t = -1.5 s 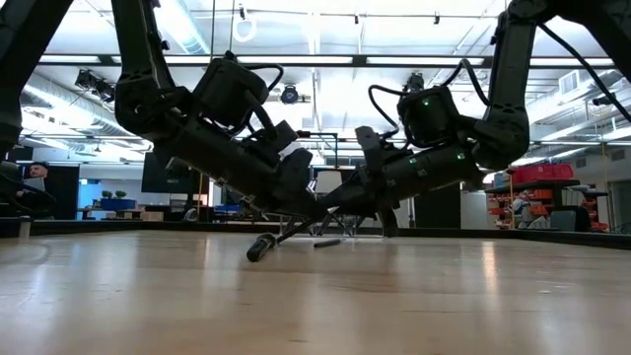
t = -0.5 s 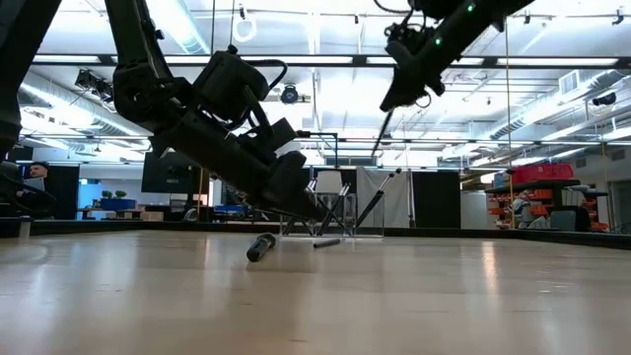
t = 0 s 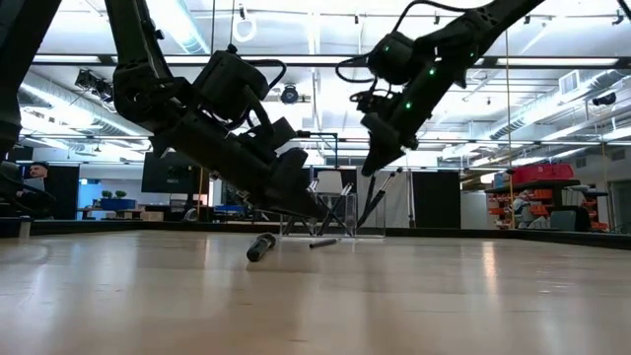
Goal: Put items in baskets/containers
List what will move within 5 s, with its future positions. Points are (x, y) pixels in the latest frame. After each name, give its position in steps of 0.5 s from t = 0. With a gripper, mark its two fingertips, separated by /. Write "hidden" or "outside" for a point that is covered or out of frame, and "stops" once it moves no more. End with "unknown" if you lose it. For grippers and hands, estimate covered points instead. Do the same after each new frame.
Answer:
thin black makeup brush: (371, 190) (371, 196) (372, 203) stops
thin black makeup brush: (325, 243) (325, 243) (325, 243) (326, 243) (328, 243) (330, 243) (334, 245) (338, 241) (338, 240) (340, 235) (352, 198)
robot's left gripper: (311, 216)/(319, 215) (313, 218)/(322, 215) (322, 230)/(333, 232) (319, 243)/(332, 245) (323, 261)/(324, 262) (357, 256)/(358, 256) (368, 246)/(369, 246) (374, 233)/(375, 233) (371, 238)/(372, 237) (373, 238)/(374, 238) (362, 195)/(370, 192)
robot's right gripper: (363, 173)/(364, 173) (352, 169)/(357, 168) (345, 164)/(348, 163) (385, 187)/(388, 185) (359, 195)/(357, 195) (384, 215)/(380, 212) (385, 252)/(380, 246) (386, 254)/(382, 251) (384, 249)/(380, 247) (382, 246)/(381, 245) (387, 212)/(387, 212)

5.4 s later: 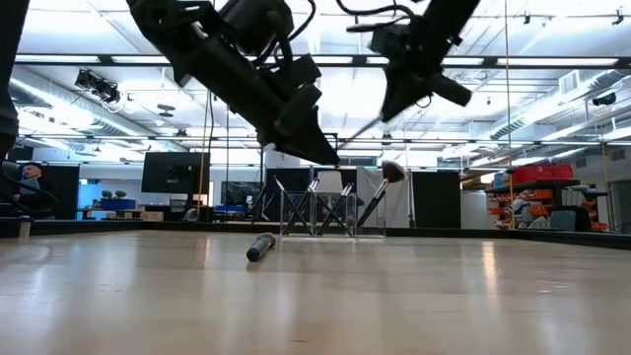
thin black makeup brush: (363, 129) (367, 146) (375, 173) (373, 192) (370, 199) stops
thick black makeup brush: (261, 247) (261, 247) (261, 247) (261, 247) (261, 247) (261, 247) (249, 248) (219, 243) (243, 216) (297, 167) (317, 170)
robot's left gripper: (327, 161)/(336, 161) (303, 189)/(310, 191) (303, 195)/(310, 197) (304, 194)/(311, 196) (296, 206)/(308, 200) (250, 221)/(266, 217) (255, 250)/(271, 247) (257, 254)/(267, 254) (279, 205)/(279, 205) (328, 110)/(328, 110) (335, 153)/(335, 153)
robot's right gripper: (386, 126)/(386, 125) (379, 129)/(378, 129) (388, 142)/(387, 141) (380, 161)/(377, 159) (376, 160)/(366, 152) (357, 161)/(351, 153) (332, 174)/(326, 172) (364, 213)/(361, 215) (355, 192)/(352, 195) (357, 197)/(354, 199) (358, 197)/(354, 199)

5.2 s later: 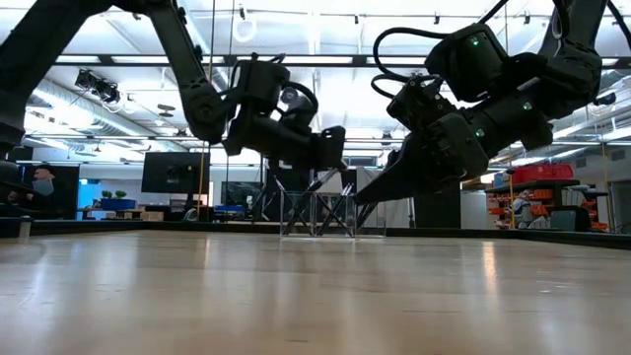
thick black makeup brush: (315, 185) (311, 192) (306, 199) stops
robot's left gripper: (338, 162)/(338, 162) (327, 158)/(333, 159) (309, 100)/(320, 104) (249, 68)/(251, 63) (195, 87)/(190, 80) (186, 82)/(182, 78) stops
robot's right gripper: (358, 198)/(355, 200) (358, 198)/(354, 199) (367, 181)/(363, 184) (454, 47)/(448, 55) (501, 52)/(491, 62) (513, 80)/(502, 89) (519, 86)/(505, 95) stops

